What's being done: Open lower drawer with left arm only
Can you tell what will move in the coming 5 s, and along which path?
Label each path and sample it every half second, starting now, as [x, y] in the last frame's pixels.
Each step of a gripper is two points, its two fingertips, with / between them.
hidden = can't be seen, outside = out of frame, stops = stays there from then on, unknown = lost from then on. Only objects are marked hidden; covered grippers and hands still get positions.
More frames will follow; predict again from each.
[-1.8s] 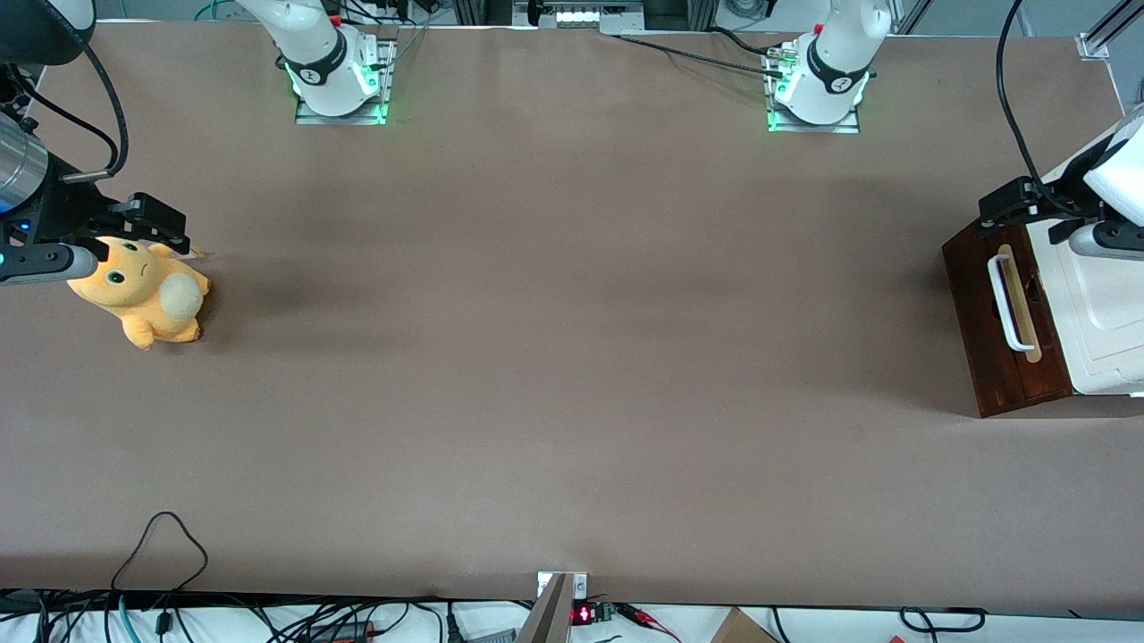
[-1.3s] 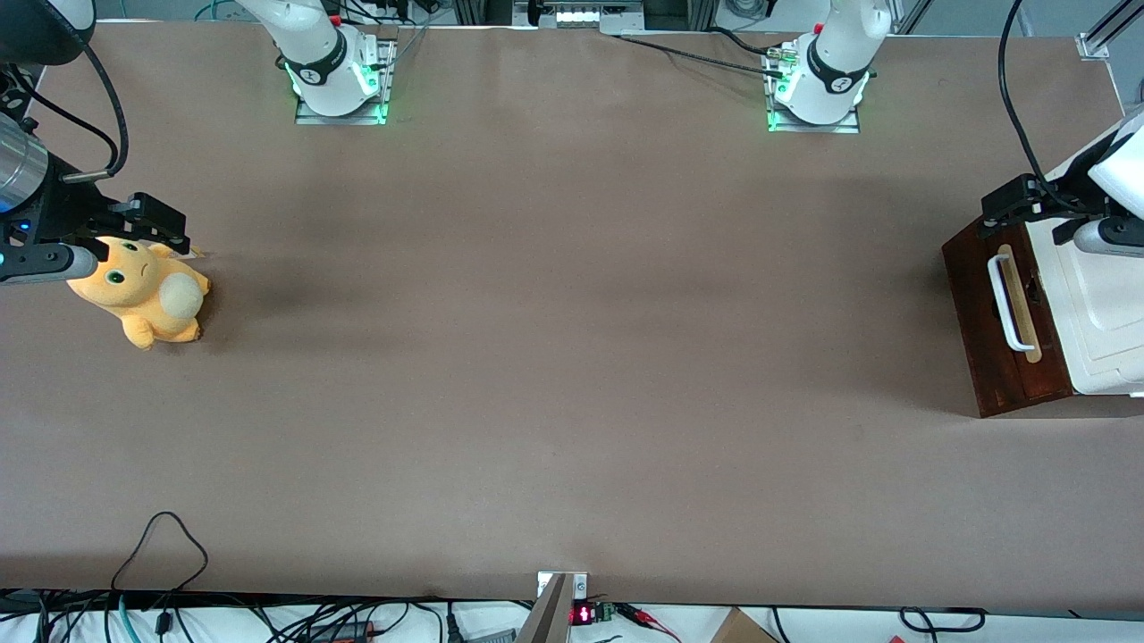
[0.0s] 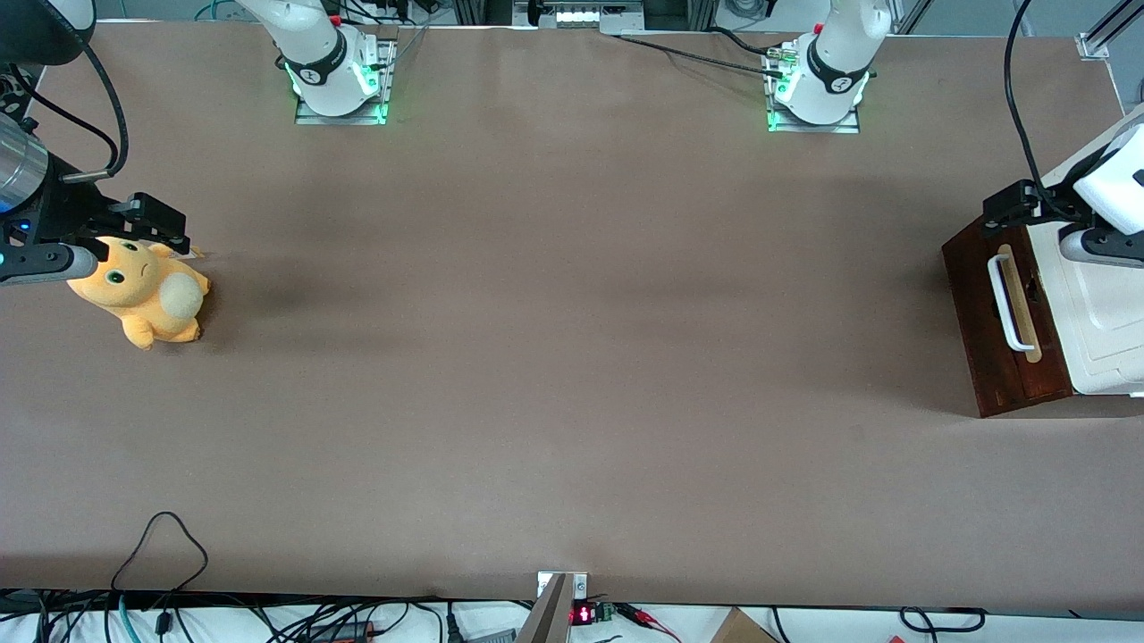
gripper: [985, 231]/[1058, 239] [987, 248]/[1074, 239] [972, 275]/[1042, 262] [964, 285]/[1016, 279] [972, 294]/[1019, 282] [981, 300]/[1022, 283] [1003, 302]/[1038, 288] [1010, 301]/[1033, 292] stops

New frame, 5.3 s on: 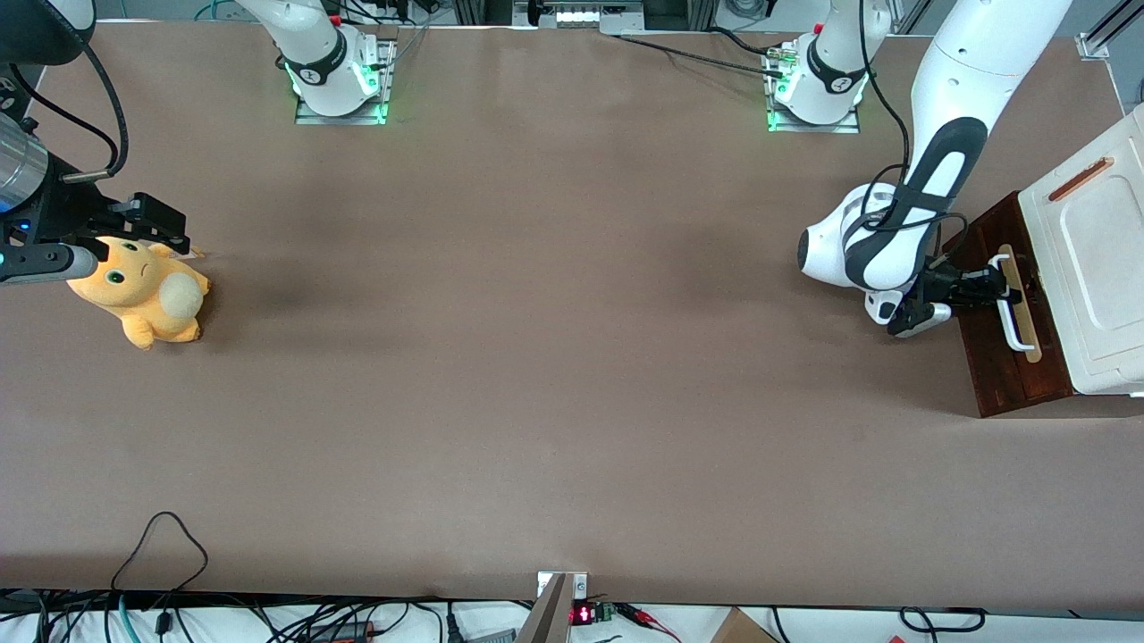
wooden lower drawer with white handle: [1058, 305] [1058, 305] [1039, 305] [1019, 305] [1009, 305] [1005, 305] [999, 305] stops
gripper: [1014, 301]/[1023, 297] [1014, 301]/[1022, 297] [984, 305]/[992, 302] [964, 307]/[972, 304] [955, 308]/[962, 305] [954, 308]/[962, 305] [946, 309]/[953, 306] [918, 321]/[946, 311] [866, 311]/[920, 292] [852, 279]/[920, 267] [932, 246]/[1001, 247]

